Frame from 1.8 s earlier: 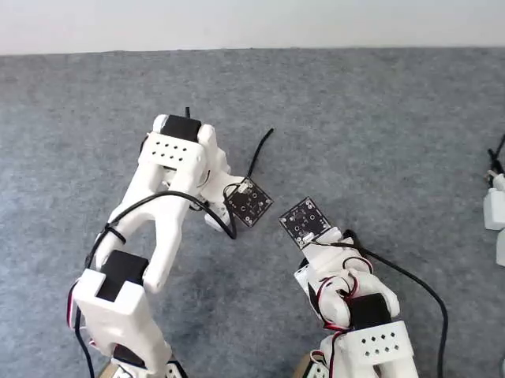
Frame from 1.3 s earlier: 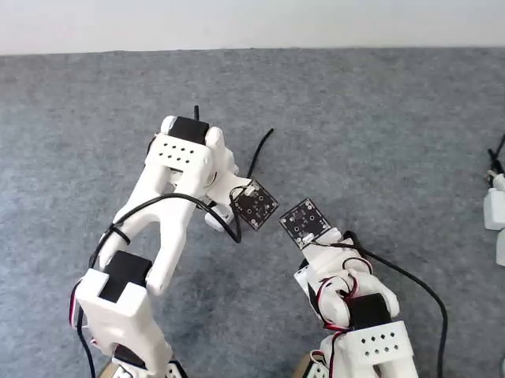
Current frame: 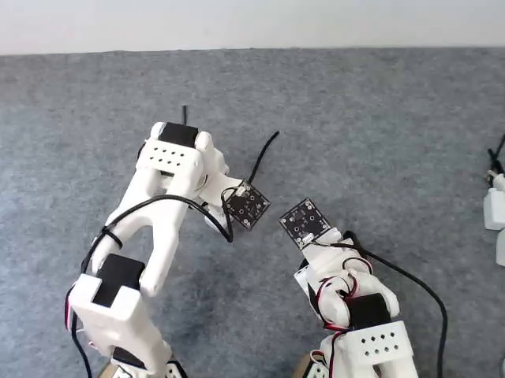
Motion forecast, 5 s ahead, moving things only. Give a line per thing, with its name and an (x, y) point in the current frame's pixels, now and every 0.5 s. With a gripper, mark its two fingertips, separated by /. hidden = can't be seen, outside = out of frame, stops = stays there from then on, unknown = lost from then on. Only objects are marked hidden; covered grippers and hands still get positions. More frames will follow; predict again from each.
white plug with black cable: (202, 198) (207, 200) (209, 203) (210, 205) (213, 206) (216, 206) (214, 204) (213, 203) (212, 204) (215, 209) (214, 209)
left gripper: (207, 194)/(197, 205) (212, 196)/(203, 207) (214, 199)/(204, 210) (214, 200)/(205, 211) (217, 201)/(208, 212) (221, 202)/(211, 213) (219, 200)/(210, 211) (218, 198)/(208, 209) (217, 199)/(208, 210) (220, 204)/(210, 215) (219, 205)/(209, 216)

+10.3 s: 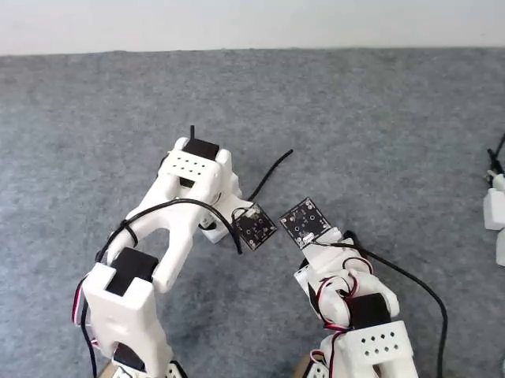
left gripper: (216, 214)/(205, 224) (216, 214)/(204, 226) (217, 213)/(203, 228) (215, 214)/(199, 233) (219, 205)/(207, 226) (213, 180)/(210, 205) (163, 164)/(174, 185) (122, 169)/(143, 178) (109, 193)/(130, 198) (109, 196)/(130, 201) (110, 197)/(132, 202)

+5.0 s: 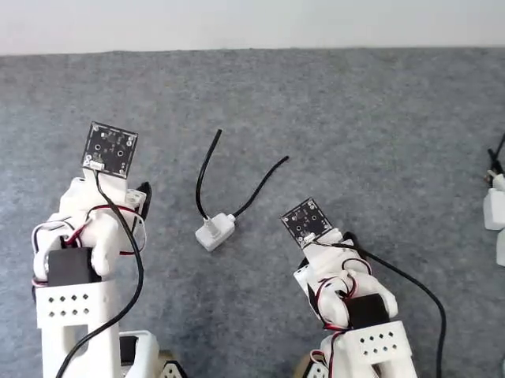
left gripper: (110, 197)/(132, 202) (110, 197)/(132, 202) (110, 197)/(132, 202) (109, 212)/(129, 216) (111, 228)/(128, 232) (122, 243)/(137, 246) (123, 244)/(133, 246) (130, 252)/(136, 253) (135, 257)/(140, 258) stops

